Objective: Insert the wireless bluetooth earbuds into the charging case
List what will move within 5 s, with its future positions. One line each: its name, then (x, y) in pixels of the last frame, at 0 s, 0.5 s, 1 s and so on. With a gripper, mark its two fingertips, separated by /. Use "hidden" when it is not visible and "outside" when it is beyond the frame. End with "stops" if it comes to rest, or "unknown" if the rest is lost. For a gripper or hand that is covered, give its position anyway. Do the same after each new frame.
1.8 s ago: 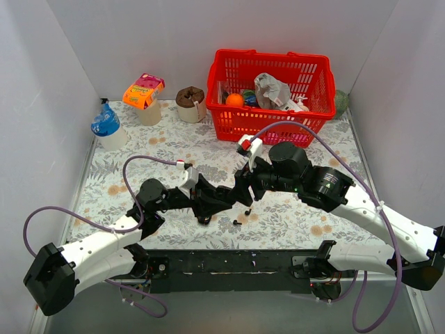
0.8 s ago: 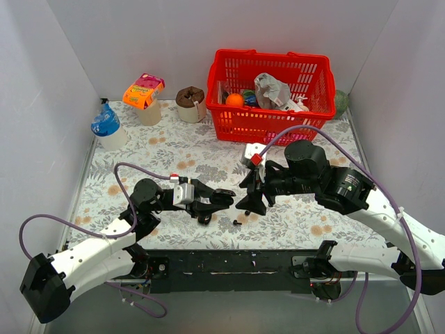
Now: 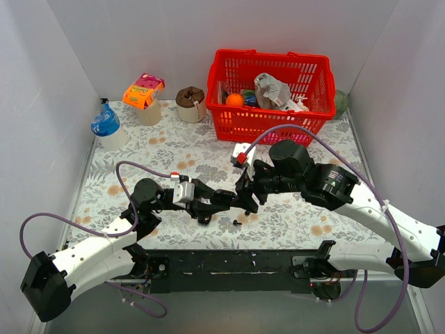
robot's right gripper: (230, 204)/(235, 186) (229, 202)/(236, 185) (229, 202)/(236, 185) (229, 200)/(236, 184) (229, 199)/(237, 183) (228, 199)/(236, 183) (232, 194)/(237, 177) (228, 180)/(228, 180) (226, 192)/(226, 192) (229, 185)/(229, 185) (227, 192)/(227, 191)

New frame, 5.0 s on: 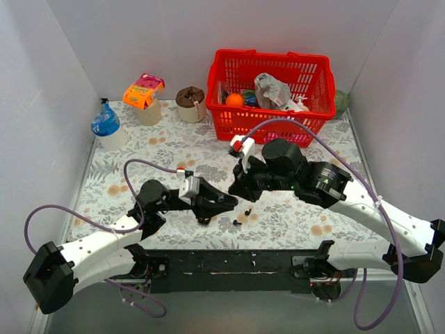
black oval charging case: (227, 200) (219, 168) (211, 167) stops
robot's left gripper: (233, 199)/(234, 206) (223, 171)/(227, 171) (216, 173)/(220, 171) (206, 170)/(219, 164) (174, 176)/(194, 166) (197, 203)/(216, 196) (177, 201)/(193, 190) (170, 204)/(187, 192) (170, 204)/(187, 192) (172, 204)/(190, 192) (179, 207)/(203, 203)
robot's right gripper: (228, 191)/(229, 190) (251, 194)/(255, 192) (250, 200)/(254, 198) (252, 201)/(258, 197) (254, 204)/(262, 198) (244, 213)/(249, 209) (220, 231)/(220, 231) (204, 229)/(204, 229) (206, 223)/(206, 223) (211, 214)/(211, 214) (221, 212)/(226, 209)

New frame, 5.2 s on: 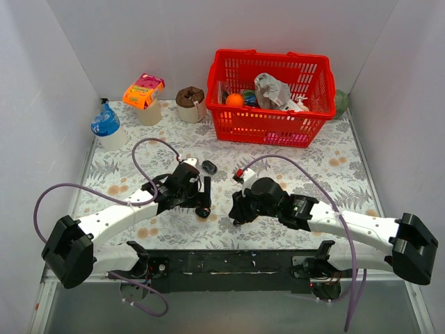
black charging case with gold rim: (202, 211) (202, 211) (202, 211) (202, 211) (202, 211) (202, 211) (214, 198) (218, 200) (222, 203) stops
robot's left gripper: (186, 202)/(210, 202) (194, 205)/(215, 214) (192, 208)/(211, 215) (196, 206)/(212, 214) (194, 206)/(212, 215) (196, 208)/(208, 214) (212, 188)/(223, 195) (219, 192)/(226, 205) (222, 195)/(229, 210) stops
robot's right gripper: (229, 214)/(234, 210) (242, 223)/(247, 218) (244, 223)/(249, 218) (244, 222)/(249, 217) (246, 222)/(251, 217) (248, 221)/(253, 217) (241, 208)/(250, 200) (232, 198)/(245, 190) (223, 203)/(236, 195) (221, 205)/(235, 197) (226, 199)/(240, 192)

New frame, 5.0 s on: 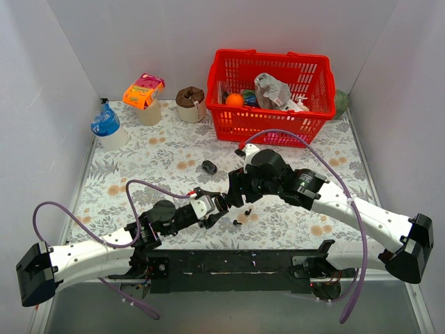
black charging case with gold rim: (221, 202) (223, 203) (223, 202) (223, 201) (225, 199) (229, 196) (235, 198) (232, 210) (232, 209) (232, 208) (222, 200)
robot's left gripper: (221, 196)/(228, 210) (221, 196)/(229, 210) (222, 195)/(229, 209) (222, 194)/(229, 209) (222, 194)/(229, 208) (214, 183)/(232, 205) (229, 193)/(236, 218) (234, 207)/(235, 224) (235, 213)/(236, 220) (234, 212)/(235, 219) (225, 202)/(227, 209)
robot's right gripper: (226, 199)/(240, 192) (225, 195)/(236, 189) (226, 198)/(233, 193) (226, 199)/(232, 196) (231, 197)/(231, 197) (236, 189)/(236, 189) (240, 189)/(240, 189) (234, 202)/(234, 202) (233, 204)/(233, 204) (230, 203)/(235, 189) (253, 181)/(268, 173)

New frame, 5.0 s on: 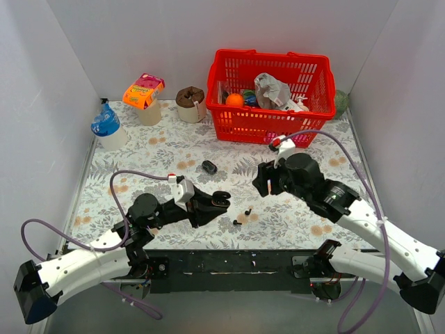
black charging case with gold rim: (221, 199) (209, 196) (212, 197) (211, 198) stops
black earbud: (237, 223) (237, 223) (237, 223) (237, 223) hidden hidden hidden hidden (245, 199) stops
robot's left gripper: (224, 201)/(227, 208) (214, 198)/(217, 205) (216, 199)/(219, 205) (215, 200)/(218, 206) stops
robot's right gripper: (253, 181)/(268, 174) (265, 198)/(276, 195) (254, 212)/(262, 209) (241, 226)/(246, 221) (234, 222)/(239, 216) (233, 222)/(239, 216) (234, 221)/(237, 219) (236, 209)/(239, 208) (243, 197)/(246, 197) (239, 195)/(245, 196) (240, 191)/(250, 189)

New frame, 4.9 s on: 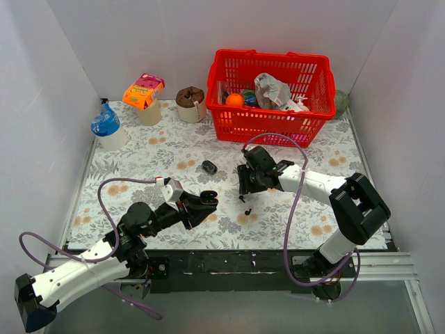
black charging case with gold rim: (209, 198) (209, 198) (209, 198) (209, 197) (210, 194) (212, 189) (222, 178) (230, 169) (237, 161) (242, 156) (242, 156)
robot's left gripper: (212, 201)/(216, 206) (213, 201)/(216, 206) (213, 201)/(216, 206) (213, 201)/(216, 206) (213, 201)/(216, 206) (217, 191)/(221, 196) (229, 179)/(233, 185) (235, 170)/(238, 176) (245, 160)/(249, 167) (248, 155)/(252, 162) (248, 155)/(252, 162)
robot's right gripper: (240, 192)/(250, 190) (237, 200)/(246, 194) (237, 201)/(245, 195) (238, 200)/(243, 197) (240, 198)/(243, 196) (242, 164)/(245, 162) (245, 170)/(248, 167) (243, 165)/(245, 163) (243, 149)/(246, 146) (248, 147)/(251, 144) (249, 147)/(252, 145)

